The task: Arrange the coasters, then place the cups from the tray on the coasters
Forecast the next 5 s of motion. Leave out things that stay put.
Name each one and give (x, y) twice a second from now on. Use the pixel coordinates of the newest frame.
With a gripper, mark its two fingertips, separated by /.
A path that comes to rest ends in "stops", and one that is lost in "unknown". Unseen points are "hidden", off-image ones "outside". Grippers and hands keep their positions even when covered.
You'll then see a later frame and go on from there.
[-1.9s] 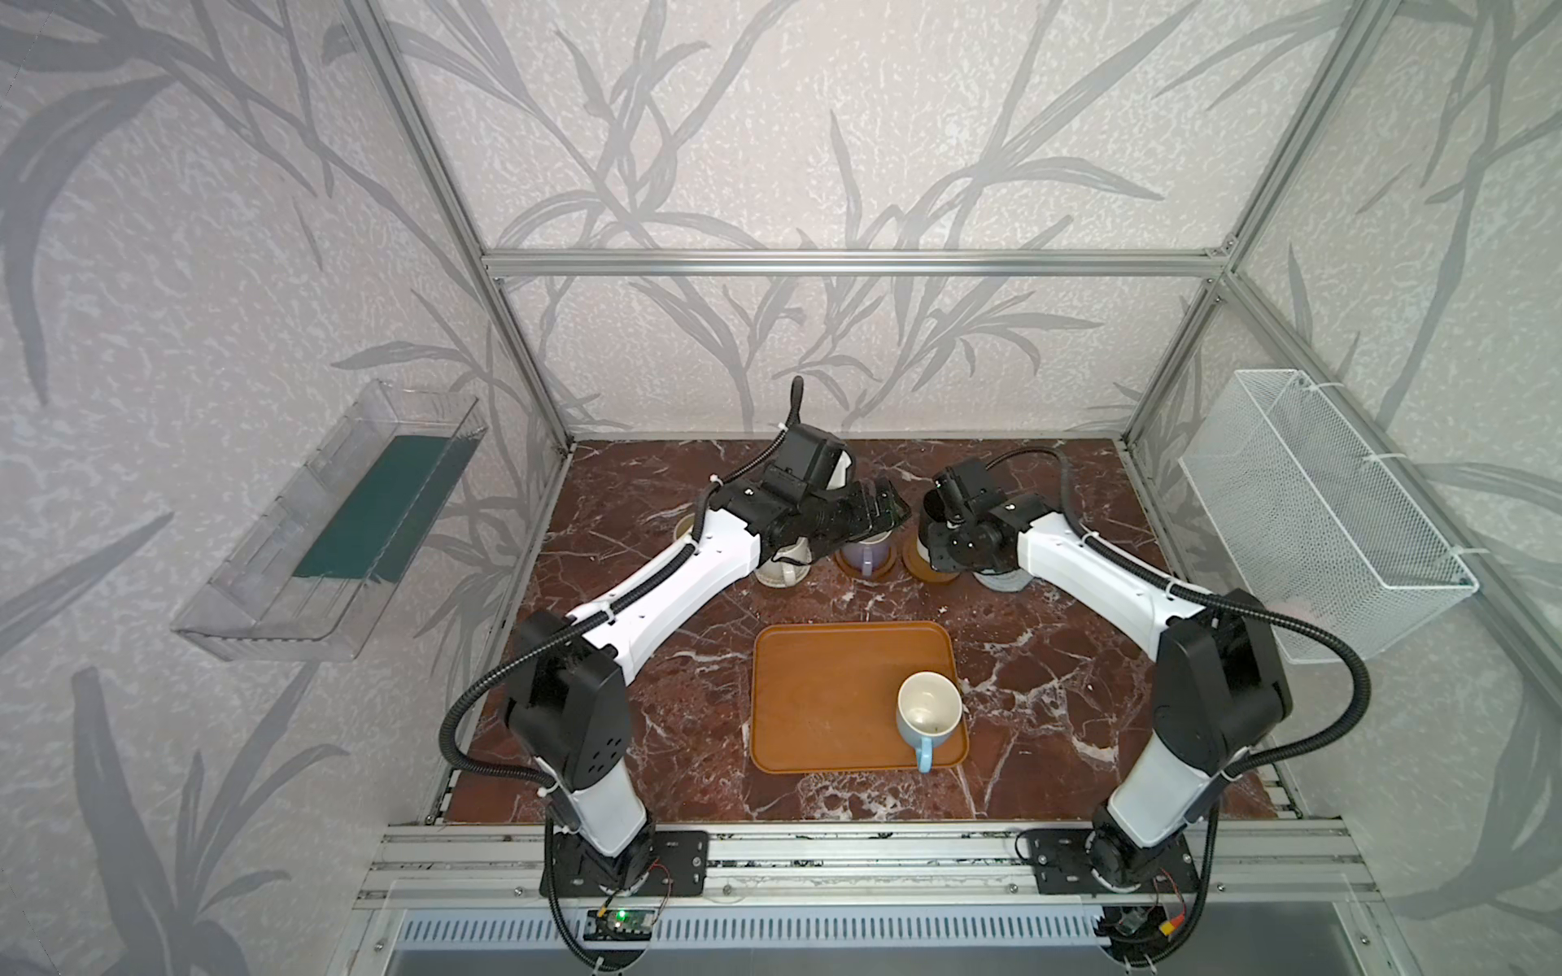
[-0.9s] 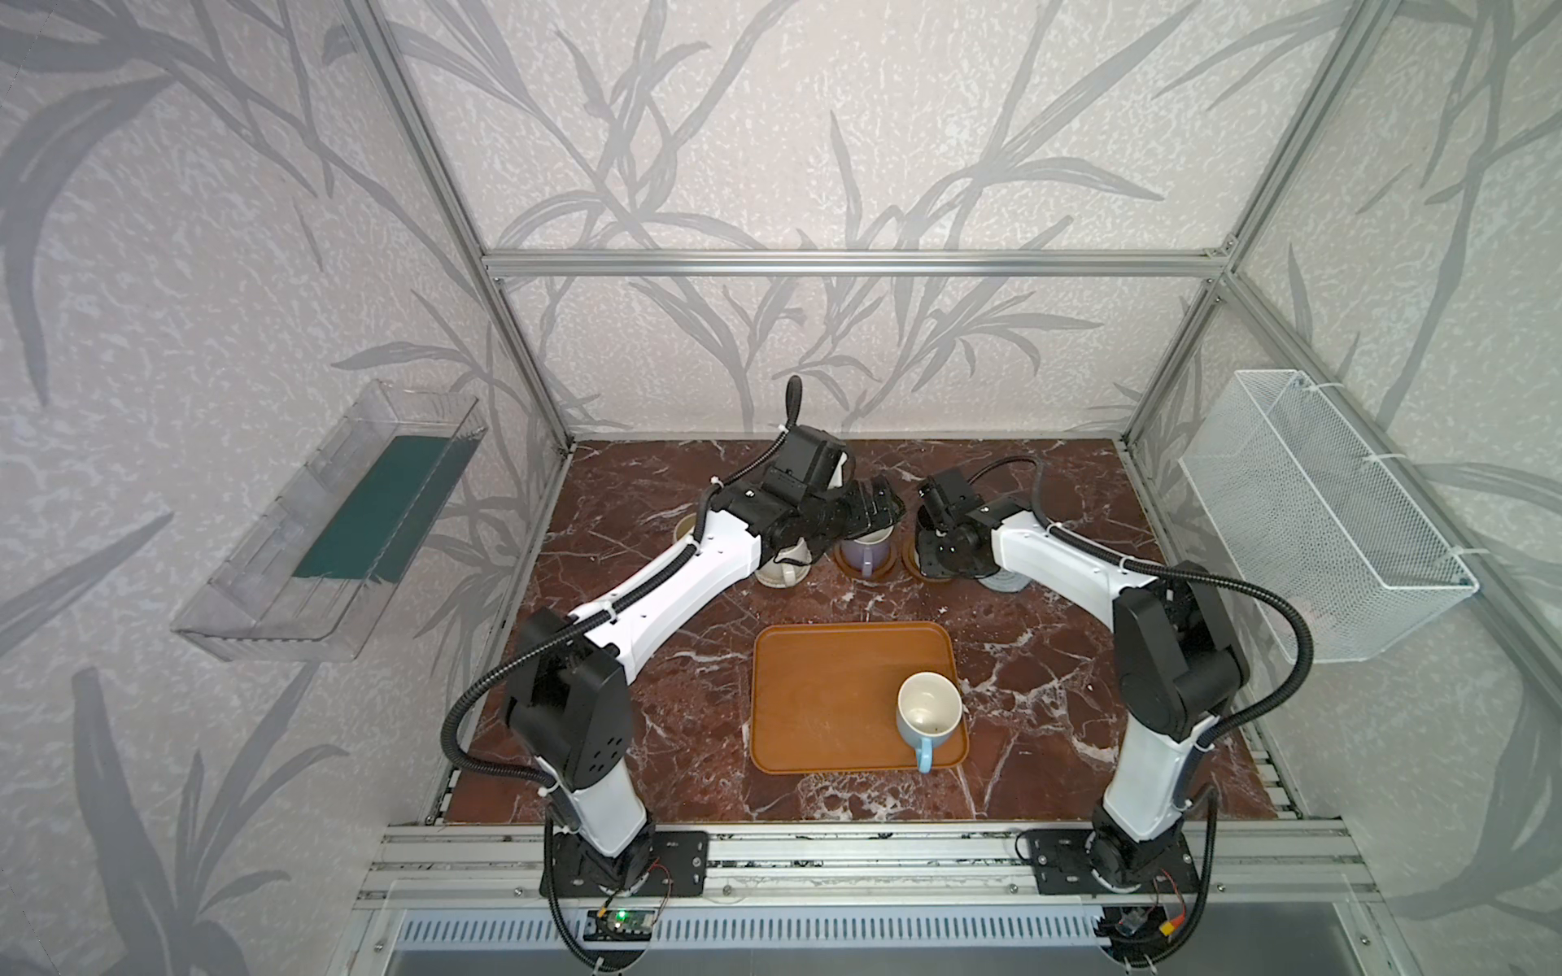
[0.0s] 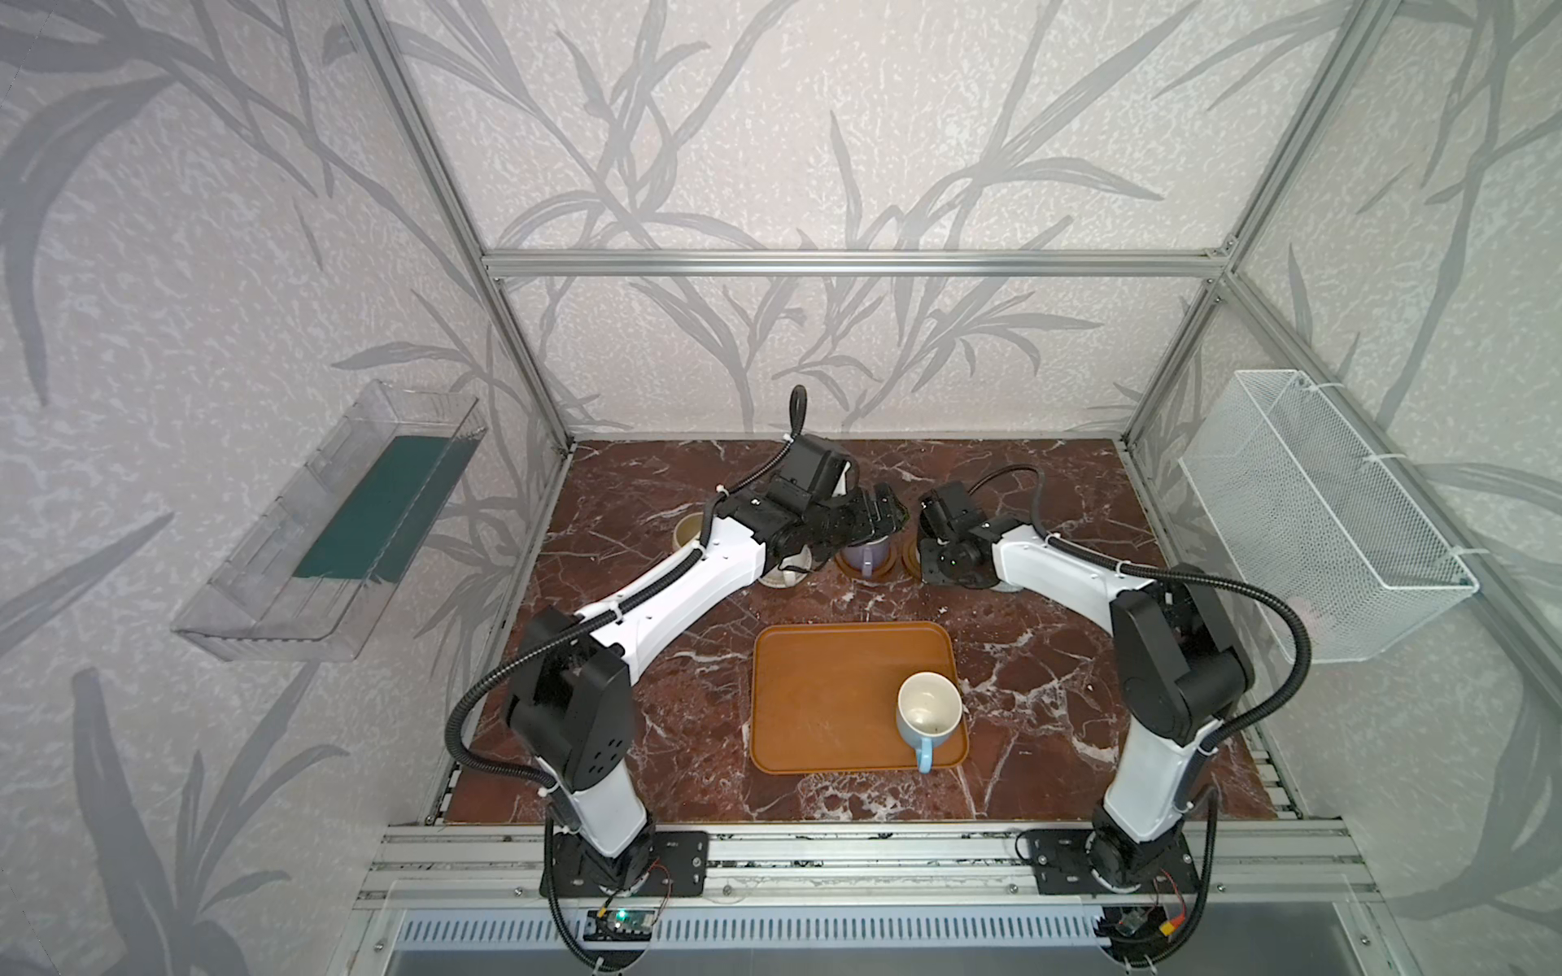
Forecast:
robot's left gripper: (856, 536)/(909, 515) (845, 531)/(902, 515) (811, 551)/(865, 535) (770, 563)/(819, 545) (774, 597)/(826, 576) (795, 627)/(847, 606) (806, 646)/(858, 627) stops
robot's right gripper: (936, 568)/(947, 569) (914, 556)/(971, 558) (957, 565)/(1019, 563) (956, 640)/(1014, 631) (933, 730)/(990, 699) (921, 766)/(978, 733) (921, 757)/(965, 735) (927, 752)/(956, 738) (933, 750)/(952, 739) (930, 742)/(943, 733) (921, 739)/(930, 733)

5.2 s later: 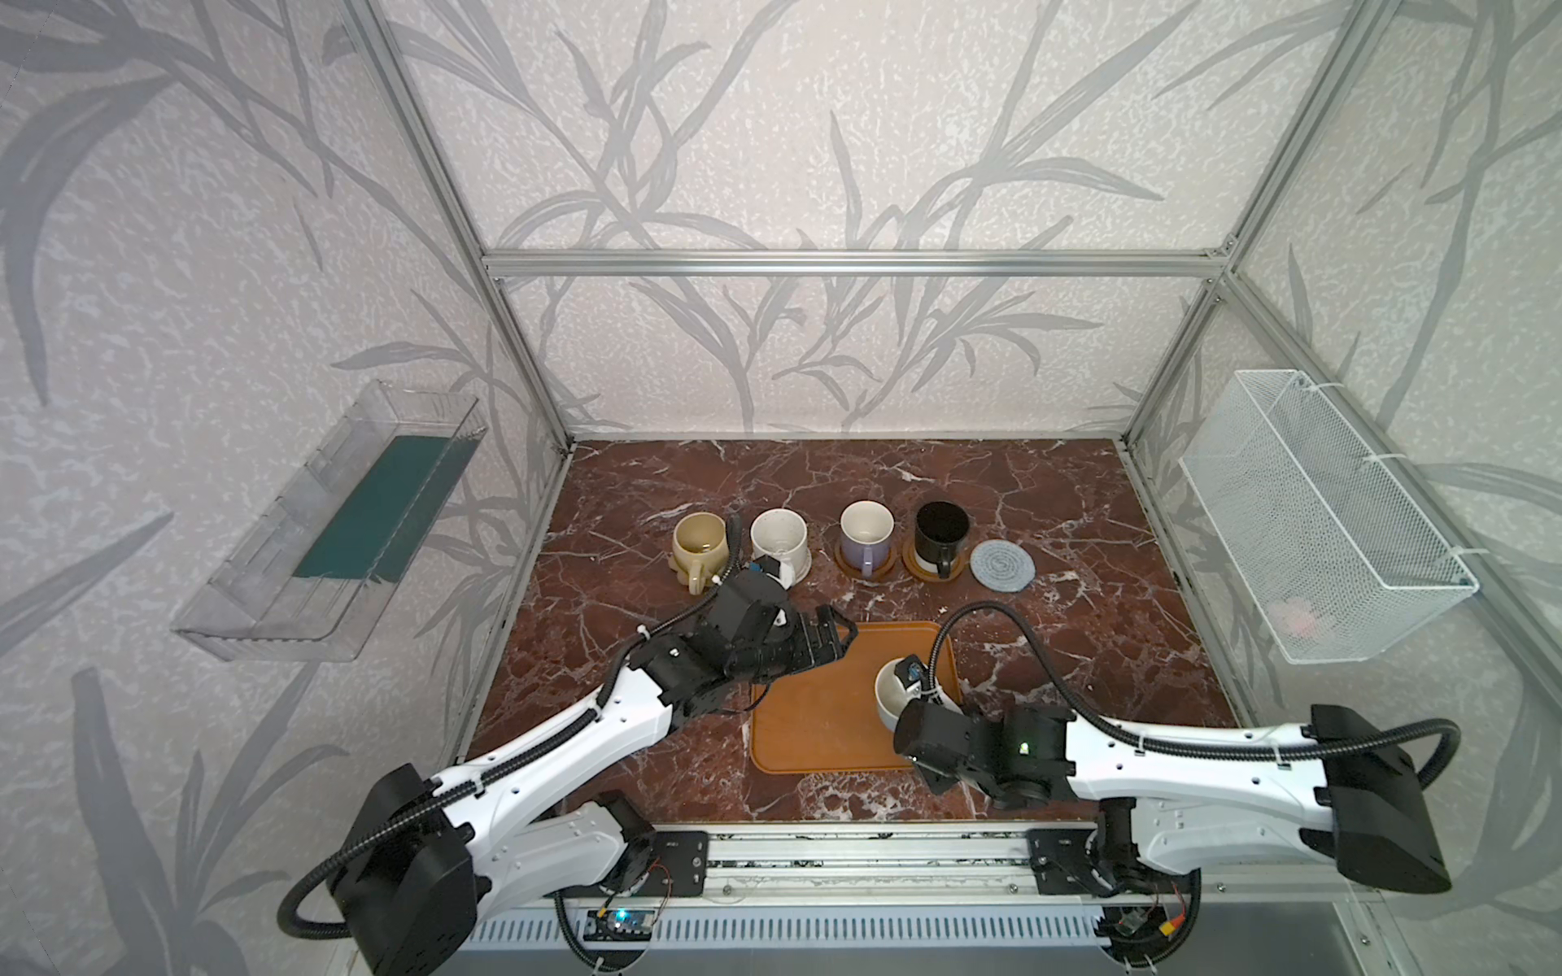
light blue mug: (905, 698) (905, 673) (920, 632) (961, 593) (998, 573) (1023, 556) (1025, 539) (1018, 534) stops
robot's left gripper: (805, 650)/(856, 631) (807, 629)/(853, 612) (828, 594)/(875, 580) (858, 577)/(913, 568) (891, 561)/(950, 553) (926, 548)/(985, 539) (949, 535)/(1008, 527) (956, 534)/(1014, 526) (955, 534)/(1013, 527) (945, 545)/(1001, 537) (925, 539)/(982, 530)
robot's right gripper: (920, 737)/(929, 731) (918, 712)/(927, 707) (930, 669)/(939, 665) (965, 628)/(974, 626) (1003, 604)/(1013, 603) (1023, 598)/(1033, 599) (1017, 571)/(1026, 572) (1011, 564)/(1020, 564) (1008, 568)/(1016, 569) (1007, 567)/(1016, 567) (997, 570)/(1031, 570)

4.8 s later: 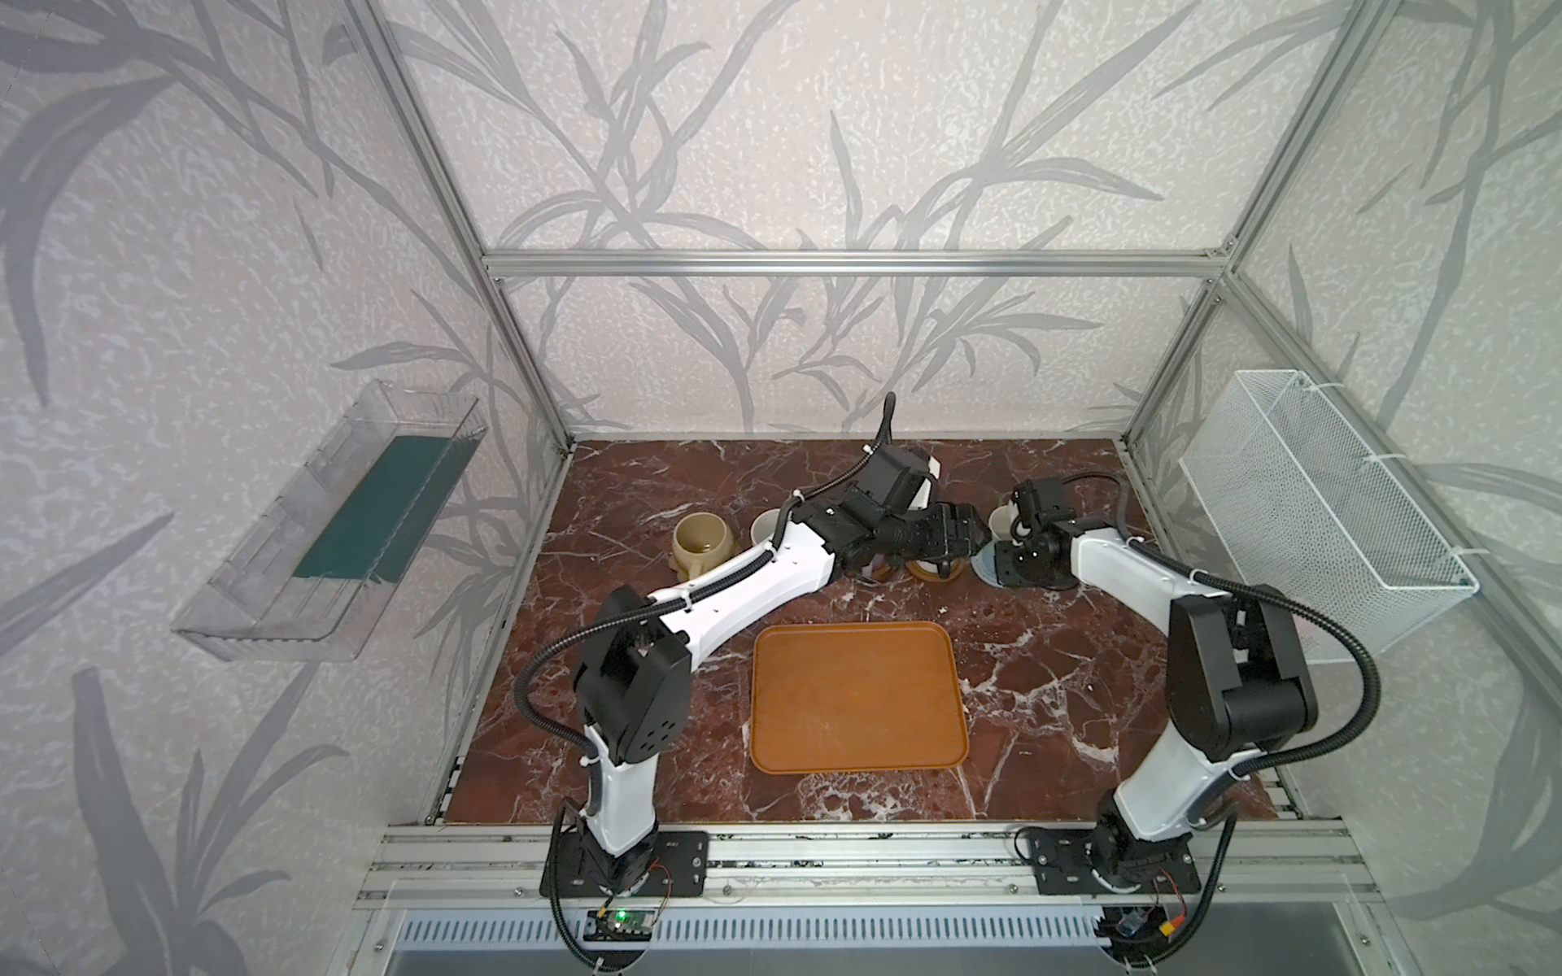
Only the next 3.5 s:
robot's left gripper: (933, 543)/(989, 534) (875, 536)/(933, 530) (695, 545)/(762, 539) (622, 593)/(690, 585) (592, 601)/(655, 587) (610, 583)/(670, 573) (613, 571)/(674, 563) (615, 571)/(675, 563)
robot's right gripper: (1003, 572)/(1023, 572) (1001, 554)/(1063, 556) (1019, 568)/(1082, 572) (1022, 586)/(1080, 589) (1019, 574)/(1077, 574) (1010, 569)/(1069, 568) stops

